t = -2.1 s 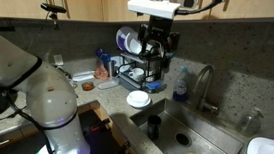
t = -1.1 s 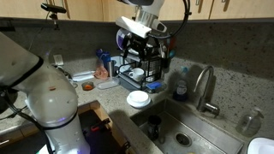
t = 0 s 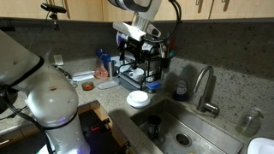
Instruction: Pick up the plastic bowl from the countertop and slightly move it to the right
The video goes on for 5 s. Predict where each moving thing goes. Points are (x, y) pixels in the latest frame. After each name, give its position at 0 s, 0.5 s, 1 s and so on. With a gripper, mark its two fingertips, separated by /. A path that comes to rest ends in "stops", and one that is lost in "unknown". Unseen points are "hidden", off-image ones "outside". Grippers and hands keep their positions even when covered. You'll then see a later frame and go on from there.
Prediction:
gripper: (135, 69)/(122, 61) (123, 69)/(113, 61) (119, 68)/(110, 61) (117, 68)/(110, 62) (113, 71)/(108, 65) (114, 71)/(108, 65) (111, 73)/(107, 66) (108, 75)/(105, 69) (110, 75)/(107, 70) (109, 78)/(105, 74) (108, 82)/(104, 79)

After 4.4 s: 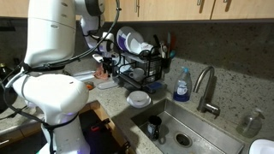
clear plastic bowl: (108, 83) (108, 83) (108, 83) (108, 84) (108, 85) (109, 86) (111, 87) (113, 86) (115, 87) (117, 89) (119, 92)
gripper: (109, 77)/(105, 73) (108, 81)/(104, 78) (108, 86)/(103, 83) (108, 89)/(103, 86) (110, 91)/(106, 89) (114, 92)/(110, 89) (114, 93)/(112, 91) (112, 89)/(112, 89) (113, 89)/(113, 89) (117, 94)/(117, 93) (119, 98)/(118, 96)

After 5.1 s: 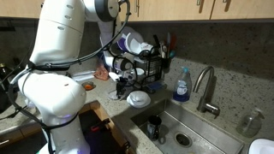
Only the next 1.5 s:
gripper: (119, 98)/(118, 96) (119, 96)/(115, 91) (116, 90)/(111, 86) (113, 88)/(107, 84)

